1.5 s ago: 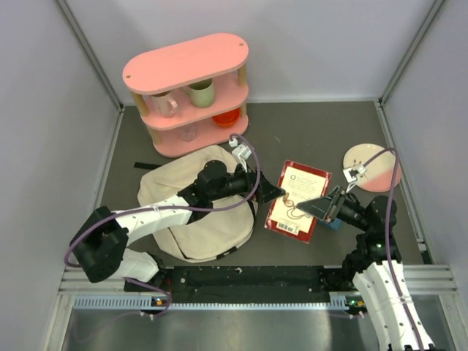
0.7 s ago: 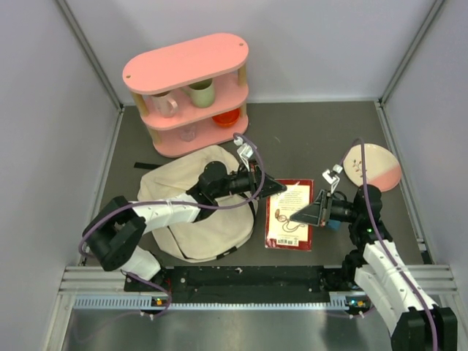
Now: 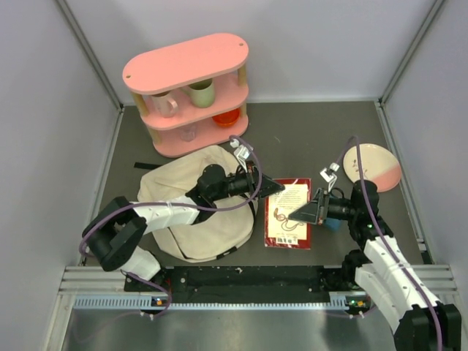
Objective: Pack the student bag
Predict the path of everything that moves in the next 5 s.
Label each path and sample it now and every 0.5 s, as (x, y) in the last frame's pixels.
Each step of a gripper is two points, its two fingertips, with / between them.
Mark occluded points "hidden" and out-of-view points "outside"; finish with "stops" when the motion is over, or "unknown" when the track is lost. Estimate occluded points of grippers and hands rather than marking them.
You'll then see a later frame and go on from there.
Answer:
red and cream book: (288, 214) (272, 206) (256, 198) (246, 195) (240, 194) (241, 194) (276, 186) (306, 191) (319, 195) (316, 199) (313, 202)
robot's left gripper: (283, 186)/(284, 187) (268, 186)/(270, 187) (223, 178)/(225, 177) (222, 181)/(223, 180) (217, 181)/(218, 180) (215, 183)/(216, 181) (212, 179)/(234, 174) (231, 224)/(255, 236) (220, 229)/(240, 239) (228, 229)/(233, 231) (227, 229)/(233, 231)
robot's right gripper: (289, 215)/(289, 214) (290, 201)/(298, 202) (291, 210)/(300, 214) (267, 215)/(276, 220) (251, 205)/(255, 206) (246, 206)/(247, 206) (283, 198)/(284, 198) (318, 200)/(319, 201) (317, 207)/(319, 208) (314, 211)/(315, 211) (312, 212)/(314, 212)

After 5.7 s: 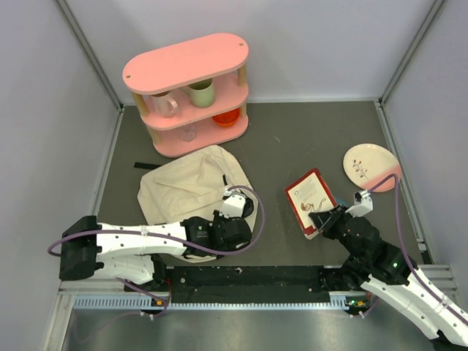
red and cream book: (312, 203) (310, 205) (302, 207) (286, 210) (263, 214) (241, 218) (220, 207) (210, 204) (211, 207) hidden hidden
robot's left gripper: (230, 228)/(230, 228) (227, 225)/(227, 225) (221, 214)/(221, 214) (226, 177)/(226, 177) (235, 178)/(235, 178) (227, 183)/(227, 183) (226, 182)/(226, 182) (219, 184)/(219, 184) (217, 185)/(217, 185) (218, 186)/(218, 186) (218, 189)/(218, 189)
robot's right gripper: (311, 214)/(313, 214) (310, 215)/(312, 215) (309, 215)/(310, 215) (292, 224)/(293, 224) (270, 232)/(270, 232) (251, 227)/(252, 227) (225, 208)/(226, 209) (204, 204)/(211, 208) (214, 217)/(220, 220) (211, 211)/(212, 211) (198, 201)/(202, 204)

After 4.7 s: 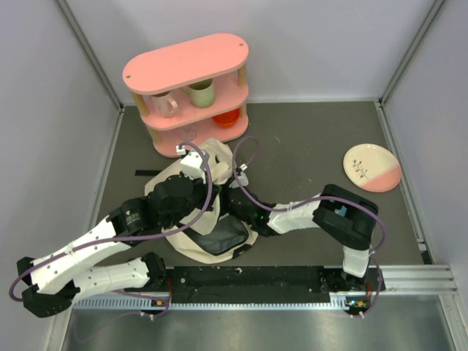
cream canvas backpack: (203, 203) (204, 203) (222, 210) (247, 221) (248, 221) (249, 221) (250, 221) (249, 221) (242, 219) (239, 217) (238, 217)
red and cream book: hidden hidden (223, 209) (246, 221) hidden hidden hidden hidden hidden hidden hidden
robot's left gripper: (220, 187)/(220, 187) (217, 189)/(217, 189) (219, 190)/(219, 190) (239, 206)/(239, 206) (262, 230)/(274, 238) (215, 227)/(235, 228) (202, 238)/(224, 233) (205, 236)/(224, 230) (197, 203)/(216, 197) (200, 183)/(221, 179) (193, 207)/(212, 204)
robot's right gripper: (195, 197)/(196, 198) (204, 202)/(213, 208) (234, 222)/(245, 225) (272, 211)/(286, 213) (295, 201)/(314, 203) (310, 202)/(334, 205) (300, 204)/(325, 205) (289, 218)/(298, 218) (277, 230)/(281, 231) (271, 223)/(286, 225) (288, 207)/(306, 211)

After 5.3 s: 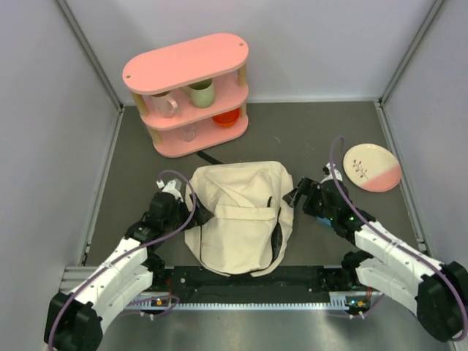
cream canvas backpack: (238, 217) (241, 210) (245, 200) stops
robot's left gripper: (193, 220)/(212, 215) (203, 214)/(220, 208) (213, 163)/(233, 159) (246, 188)/(266, 199) (266, 215)/(284, 227) (275, 208)/(288, 215) (270, 207)/(286, 213) (268, 208)/(284, 212) (260, 215)/(278, 219) (259, 217)/(270, 220) (259, 215)/(274, 218)
robot's right gripper: (285, 197)/(304, 203) (284, 190)/(285, 191) (288, 200)/(288, 200) (288, 203)/(289, 203) (289, 203)/(290, 204) (291, 204)/(292, 204) (292, 205)/(293, 206) stops

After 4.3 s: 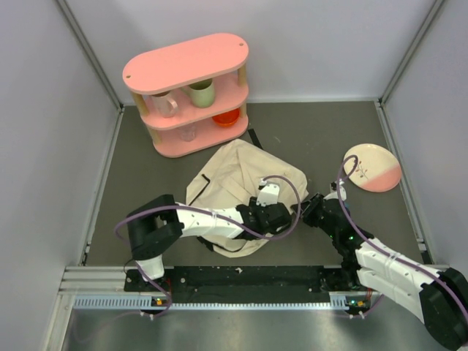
robot's left gripper: (257, 217)/(271, 220) (259, 216)/(269, 219) (262, 215)/(271, 217) (265, 212)/(267, 212) (268, 214)/(268, 214) (272, 213)/(283, 216) (275, 213)/(291, 220) (281, 202)/(300, 213) (276, 204)/(292, 213) (274, 208)/(290, 216) (274, 210)/(281, 213)

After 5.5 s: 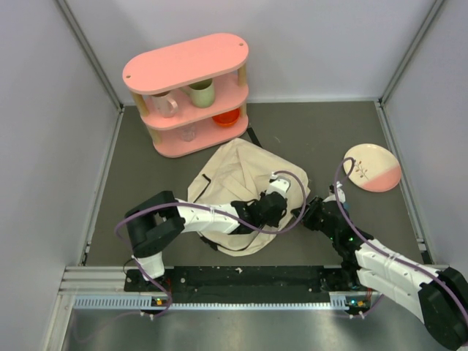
robot's left gripper: (273, 211)/(279, 214) (274, 213)/(278, 215) (276, 215)/(278, 217) (277, 216)/(277, 216) (274, 226)/(274, 226) (263, 241)/(263, 241) (262, 239)/(262, 239) (267, 240)/(267, 240) (264, 240)/(264, 240) (240, 243)/(240, 243) (242, 239)/(242, 239)
robot's right gripper: (292, 211)/(295, 212) (292, 211)/(295, 212) (293, 211)/(295, 212) (293, 211)/(295, 212) (295, 208)/(297, 210) (294, 201)/(296, 202) (292, 192)/(303, 199) (270, 224)/(281, 231) (278, 217)/(278, 217) (291, 204)/(291, 204) (297, 197)/(310, 204)

